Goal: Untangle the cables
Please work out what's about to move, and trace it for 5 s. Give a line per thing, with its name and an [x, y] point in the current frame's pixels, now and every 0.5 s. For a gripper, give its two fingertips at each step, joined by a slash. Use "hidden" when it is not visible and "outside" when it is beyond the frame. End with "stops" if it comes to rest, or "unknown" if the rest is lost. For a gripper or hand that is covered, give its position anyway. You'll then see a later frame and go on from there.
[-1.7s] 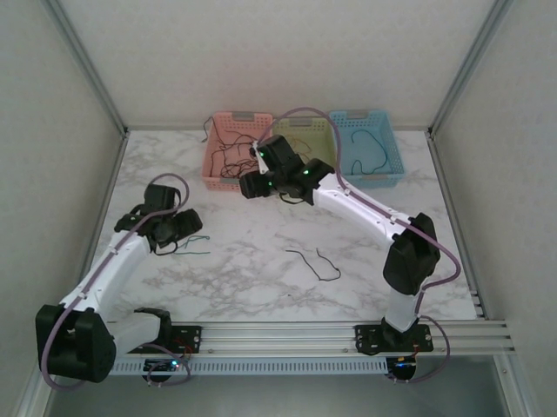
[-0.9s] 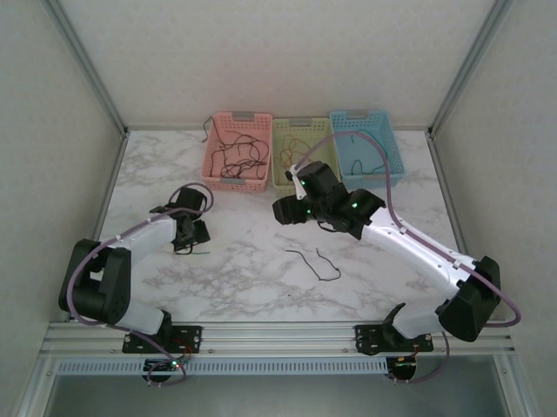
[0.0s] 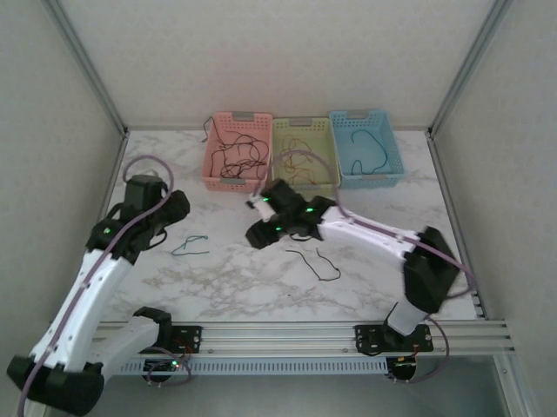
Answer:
green cable: [190, 246] [190, 246] [189, 245] hidden hidden hidden hidden [350, 168] stops
short black cable: [317, 265] [317, 265] hidden hidden [317, 265] [317, 265] [317, 265] [317, 265] [317, 265] [317, 265] [308, 248]
robot's left gripper: [158, 207]/[177, 199] [135, 218]/[157, 209] [134, 228]/[157, 220] [133, 229]/[156, 221] stops
robot's right gripper: [249, 237]/[262, 226] [195, 242]/[204, 227] [195, 246]/[202, 234] [202, 236]/[202, 235] [280, 158]/[280, 158] [358, 145]/[358, 145] [354, 149]/[366, 152] [313, 242]/[325, 239] [296, 262]/[307, 255] [290, 257]/[297, 252] [293, 254]/[302, 248]

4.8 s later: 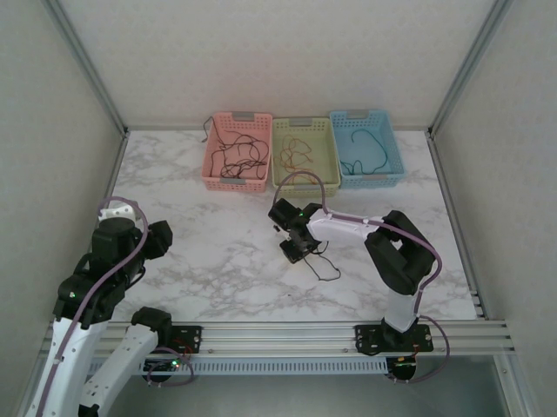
short black cable: [317, 265] [298, 228] [278, 190] [259, 165] [249, 158] stops
robot's left gripper: [135, 232]/[159, 224] [135, 232]/[159, 224] [135, 232]/[159, 224] [135, 232]/[159, 224] [136, 232]/[159, 224] [136, 231]/[160, 224] [169, 182]/[191, 174] [217, 141]/[233, 136] [221, 147]/[234, 143] [225, 154]/[233, 152] [230, 152]/[230, 151]
robot's right gripper: [292, 255]/[301, 249] [296, 254]/[299, 252] [269, 199]/[269, 199] [234, 106]/[235, 106] [235, 117]/[236, 117] [233, 121]/[248, 122] [246, 127]/[263, 125] [298, 181]/[316, 177] [315, 208]/[332, 204] [317, 213]/[334, 209] [320, 220]/[338, 216]

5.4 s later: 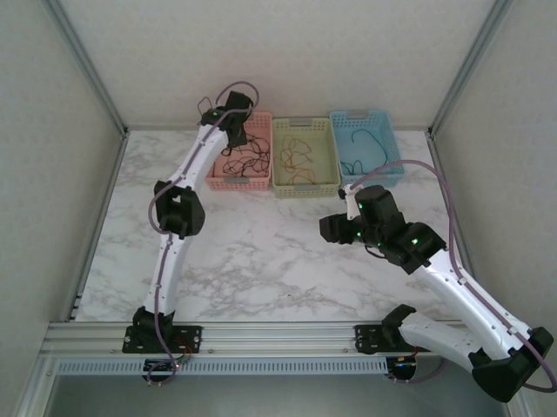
long black cable: [231, 132] [234, 126] [238, 130] [242, 138] [240, 141] stops
robot's left gripper: [228, 139]/[228, 139] [232, 132]/[232, 132] [224, 129]/[225, 129] [242, 139]/[242, 139] [240, 146]/[240, 146] [236, 155]/[236, 155] [232, 158]/[232, 158] [227, 159]/[228, 159] [221, 156]/[232, 157] [211, 133]/[228, 132] [149, 195]/[184, 185]
robot's right gripper: [321, 221]/[339, 217] [322, 225]/[339, 220] [320, 226]/[338, 221] [320, 226]/[338, 222] [320, 227]/[338, 223] [320, 228]/[338, 225] [321, 229]/[338, 226] [321, 229]/[339, 226] [321, 229]/[339, 226] [323, 229]/[341, 226] [347, 213]/[381, 212]

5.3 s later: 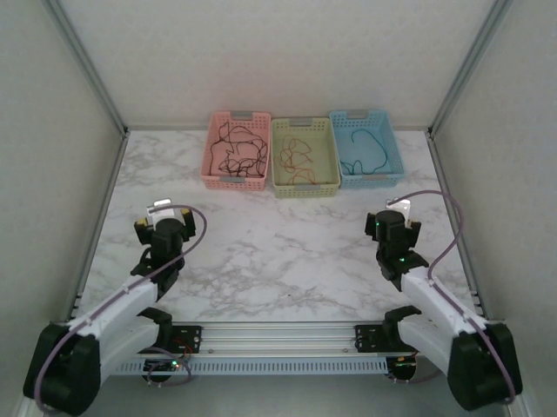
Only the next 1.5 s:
robot's left gripper: [144, 219]/[177, 211] [152, 210]/[183, 204] [155, 201]/[185, 196] [156, 201]/[186, 196]
robot's right gripper: [378, 214]/[407, 220] [385, 207]/[408, 213] [369, 202]/[398, 206] [366, 201]/[395, 204]

